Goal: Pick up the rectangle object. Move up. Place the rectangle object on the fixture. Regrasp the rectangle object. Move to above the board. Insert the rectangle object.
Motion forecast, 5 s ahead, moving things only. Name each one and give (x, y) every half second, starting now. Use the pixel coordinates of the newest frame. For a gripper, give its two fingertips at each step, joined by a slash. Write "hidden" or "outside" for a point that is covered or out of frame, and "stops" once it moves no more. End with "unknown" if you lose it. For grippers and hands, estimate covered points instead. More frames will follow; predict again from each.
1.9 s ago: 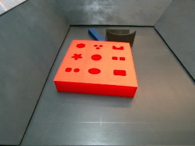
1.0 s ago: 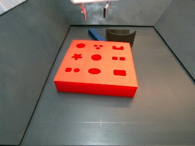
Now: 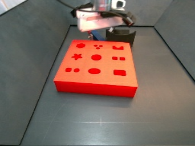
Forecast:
blue rectangular block: (97, 36) (97, 36) (96, 36) (96, 36) (97, 36) (97, 30) (98, 21) (98, 9) (104, 2) (111, 1) (119, 2)
gripper: (109, 40)/(94, 43) (107, 40)/(92, 44) (103, 41)/(96, 43) (104, 41)/(97, 42) (105, 40)/(98, 42) (106, 33)/(99, 35) (106, 25)/(99, 27) (107, 11)/(99, 13) (109, 2)/(101, 3) (116, 1)/(108, 2) (124, 3)/(115, 3)

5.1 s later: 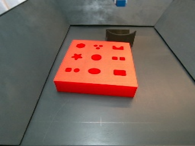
blue rectangular block: (120, 2) (122, 5) (122, 9) (122, 12) (121, 19) (121, 29) (120, 32) stops
gripper: (126, 4)/(117, 4) (130, 6)/(120, 7) (131, 6)/(120, 6) (131, 6)/(120, 6) (129, 14)/(119, 14) (127, 28)/(118, 28) (134, 27)/(114, 26) (137, 11)/(115, 10) outside outside outside

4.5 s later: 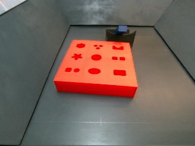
blue rectangular block: (120, 32) (120, 32) (120, 32) (120, 32) (120, 32) (120, 32) (120, 32) (120, 32) hidden hidden (123, 11)
gripper: outside outside outside outside outside outside (137, 7)/(115, 6) (134, 23)/(114, 23) (132, 34)/(113, 35) (128, 28)/(119, 28) (130, 12)/(121, 11)

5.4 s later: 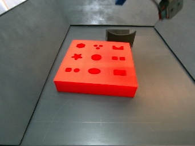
blue rectangular block: (123, 0) hidden hidden (93, 0) (92, 0) (92, 0) (94, 3) (97, 16) (96, 19) (94, 22) (104, 22)
gripper: outside outside outside outside outside outside outside outside outside (106, 2)/(87, 2) (116, 3)/(97, 2)

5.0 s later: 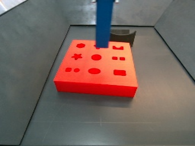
blue rectangular block: (104, 22) (116, 24) (126, 30) (131, 39) (131, 48) (129, 48) (128, 49) (127, 50) (127, 53) (123, 62) (122, 65)
gripper: (116, 3)/(97, 2) (130, 6)/(111, 6) (138, 18)/(120, 18) (145, 35)/(128, 34) (142, 44)/(126, 43) (141, 45)/(125, 44) (139, 46)/(123, 44) (138, 47)/(123, 46) (137, 51)/(122, 50) (132, 61)/(117, 60) (131, 65)/(116, 64)

